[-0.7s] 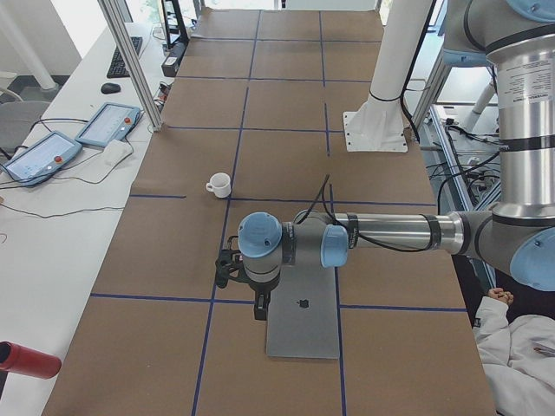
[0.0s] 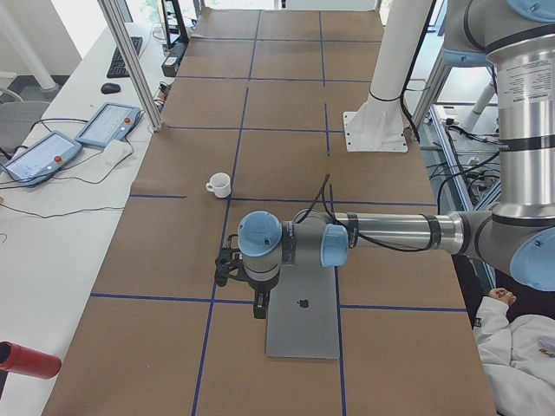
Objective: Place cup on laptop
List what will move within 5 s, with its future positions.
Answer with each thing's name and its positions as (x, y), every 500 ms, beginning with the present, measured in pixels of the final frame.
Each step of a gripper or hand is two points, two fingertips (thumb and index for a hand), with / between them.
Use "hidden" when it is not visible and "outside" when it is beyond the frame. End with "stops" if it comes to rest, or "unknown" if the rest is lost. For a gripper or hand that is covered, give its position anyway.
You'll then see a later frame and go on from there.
white cup: (219, 185) hidden hidden (219, 185) (219, 185) (219, 184) (218, 183) (218, 182) (210, 196) (227, 224) (264, 261)
black robot gripper: (260, 318)/(261, 310) (235, 287)/(236, 280) (213, 253)/(214, 247) (197, 212)/(199, 207) (195, 194)/(196, 190) (199, 192)/(200, 188) (202, 190)/(203, 187) (205, 189)/(206, 186) (196, 202)/(197, 199) (210, 230)/(211, 227) (244, 269)/(245, 266)
human hand on the right: outside outside outside (528, 283)/(531, 276) (517, 290)/(515, 284) (510, 296)/(504, 290) (512, 295)/(509, 289) (515, 294)/(513, 289) (513, 294)/(510, 290) (512, 296)/(507, 292) (511, 298)/(505, 295)

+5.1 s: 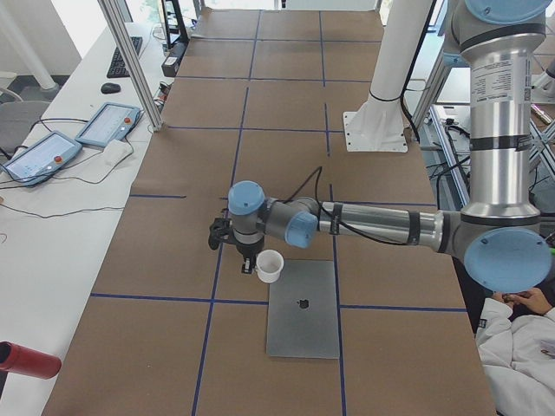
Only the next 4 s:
white cup: (269, 266) (283, 279) (297, 291) (304, 298) stops
black robot gripper: (248, 274)/(249, 270) (264, 289)/(264, 285) (280, 303)/(280, 300) (287, 310)/(287, 306) (285, 308)/(286, 303) (282, 308)/(283, 301) (274, 312)/(275, 305) (266, 317)/(267, 309) (261, 320)/(262, 312)
human hand on the right: (511, 298)/(505, 296) (514, 297)/(507, 293) (516, 295)/(510, 290) (518, 294)/(512, 288) (518, 294)/(512, 287) (518, 294)/(512, 287) stops

